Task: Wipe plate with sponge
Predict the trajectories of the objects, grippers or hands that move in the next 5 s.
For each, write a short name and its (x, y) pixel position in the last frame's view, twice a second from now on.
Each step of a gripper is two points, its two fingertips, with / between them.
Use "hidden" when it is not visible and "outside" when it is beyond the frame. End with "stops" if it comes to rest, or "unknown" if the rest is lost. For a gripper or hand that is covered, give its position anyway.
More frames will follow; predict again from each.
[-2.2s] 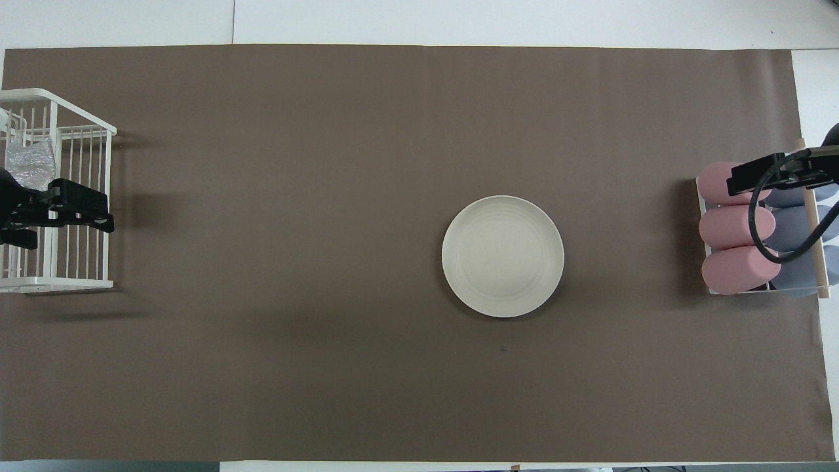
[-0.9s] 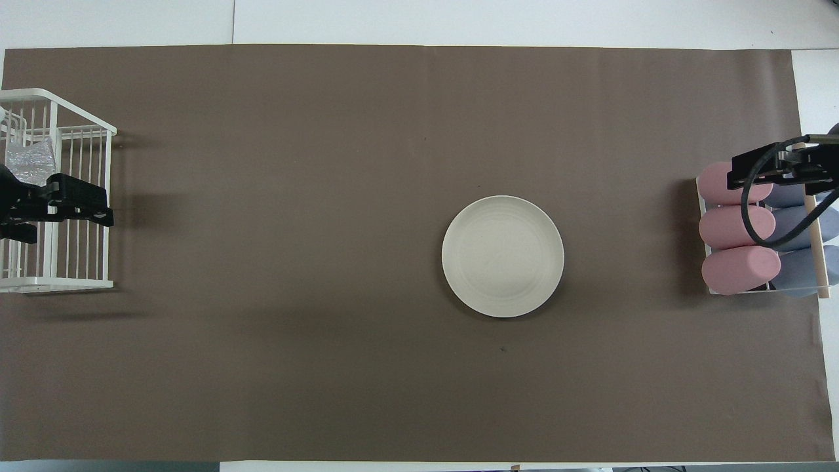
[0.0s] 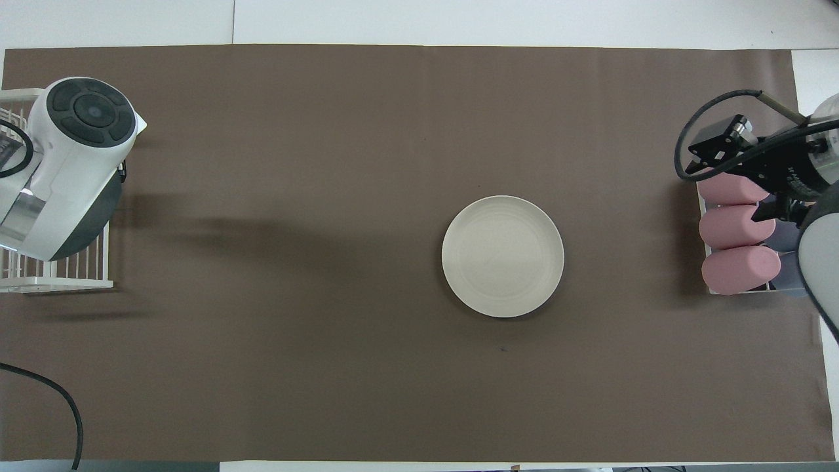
silver mesh sponge: hidden hidden hidden hidden hidden (119, 176) (185, 183) (278, 231) (335, 252) (367, 270) (376, 274)
robot's left gripper: (92, 178)/(19, 176) (75, 172)/(3, 168) (71, 171)/(8, 168) (43, 168)/(39, 168) (56, 160)/(52, 160) (122, 163)/(119, 164) (192, 168)/(190, 170) (263, 223)/(262, 224) (314, 244)/(314, 245) (346, 263)/(346, 263) (359, 268)/(358, 268)
robot's right gripper: (753, 211)/(691, 168) (687, 243)/(638, 187) (679, 247)/(635, 188) (622, 243)/(588, 179) (572, 239)/(546, 173) (528, 219)/(508, 152) (479, 224)/(466, 155) (457, 224)/(449, 155) (428, 260)/(413, 194) (419, 283)/(402, 219) (419, 289)/(405, 230)

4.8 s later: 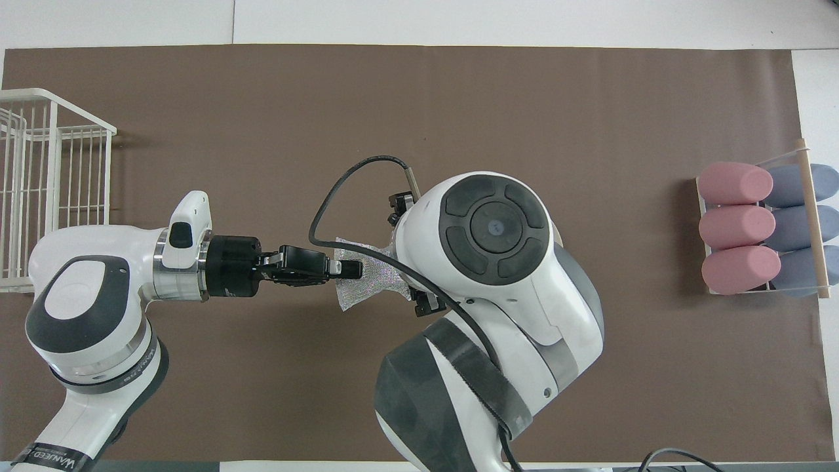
silver mesh sponge: (376, 274) (376, 274) (376, 275) (376, 275) (377, 276) (382, 278) (427, 267) (470, 271) (480, 273) (508, 264) (481, 278)
robot's left gripper: (358, 267)/(358, 268) (359, 269)/(358, 270) (358, 271)/(358, 272) (358, 271)/(358, 272) (358, 272)/(358, 273) (358, 271)/(357, 275) (347, 265)/(346, 278) (332, 278)/(322, 287) (296, 294)/(275, 298) (275, 286)/(246, 292) (273, 282)/(244, 288)
robot's right gripper: (415, 286)/(400, 224) (416, 296)/(402, 235) (404, 308)/(387, 247) (400, 307)/(385, 247) (389, 283)/(385, 265) (390, 277)/(388, 270) (440, 260)/(438, 254) (493, 260)/(491, 255) (491, 270)/(489, 266) (531, 254)/(528, 250) (498, 267)/(495, 262)

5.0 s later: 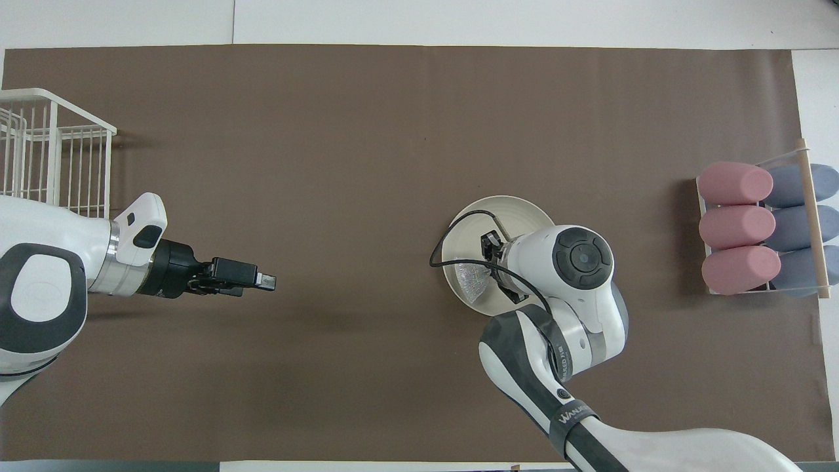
silver mesh sponge: (478, 279) (485, 277) (517, 262) (473, 287) (453, 265) (426, 252) (410, 261) (391, 275) (379, 283) (379, 283) (374, 277)
robot's left gripper: (273, 282)/(244, 288) (273, 282)/(244, 288) (273, 280)/(243, 287) (273, 278)/(242, 288) (274, 273)/(243, 288) (276, 265)/(245, 283) (300, 246)/(282, 267) (341, 264)/(331, 275) (368, 273)/(358, 279) stops
robot's right gripper: (494, 268)/(492, 264) (507, 261)/(504, 257) (530, 251)/(527, 247) (483, 275)/(481, 271) (469, 263)/(467, 258) (439, 250)/(437, 244) (391, 286)/(390, 280) (395, 283)/(393, 277) (395, 283)/(393, 277) (395, 283)/(393, 277) (405, 290)/(397, 259)

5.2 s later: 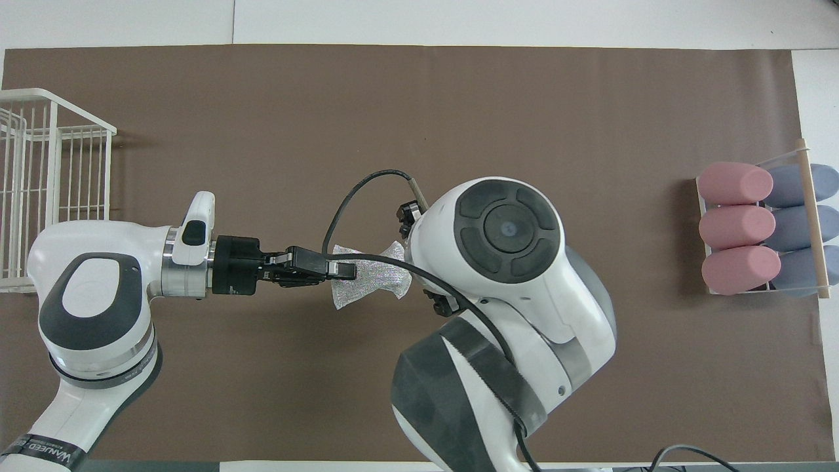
silver mesh sponge: (371, 274) (324, 261) (275, 256) (216, 247) (133, 237) (83, 231) hidden hidden hidden hidden hidden
robot's left gripper: (353, 269)/(352, 270) (305, 257)/(304, 258) (238, 244)/(236, 245) (187, 238)/(185, 239) (112, 224)/(108, 224) (12, 189)/(8, 188) (0, 157)/outside (35, 152)/(32, 152) (45, 153)/(41, 152) (72, 154)/(20, 147) (103, 153)/(34, 157)
robot's right gripper: (428, 285)/(411, 240) (552, 258)/(499, 218) (644, 246)/(580, 226) (721, 235)/(656, 230) (772, 232)/(702, 233) (780, 213)/(711, 214) (791, 197)/(720, 199) (792, 197)/(721, 199) (799, 198)/(729, 198) stops

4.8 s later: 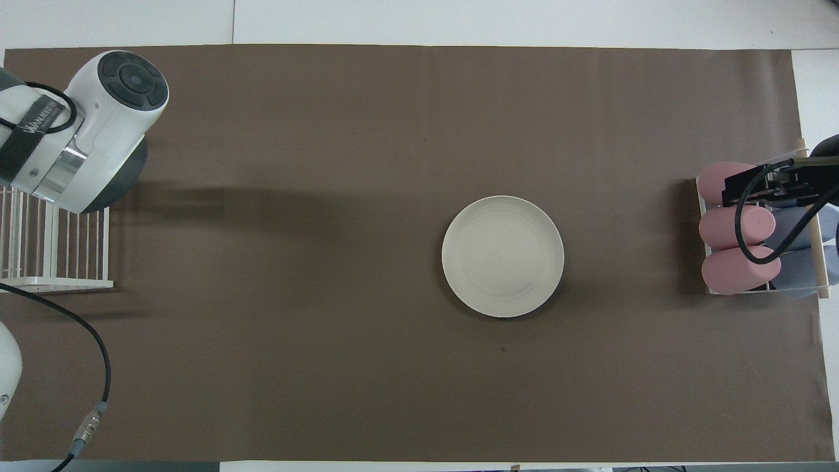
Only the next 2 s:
robot's left gripper: (97, 158)/(30, 155) (104, 149)/(34, 163) (90, 163)/(21, 186) (103, 211)/(34, 230) (128, 217)/(61, 233)

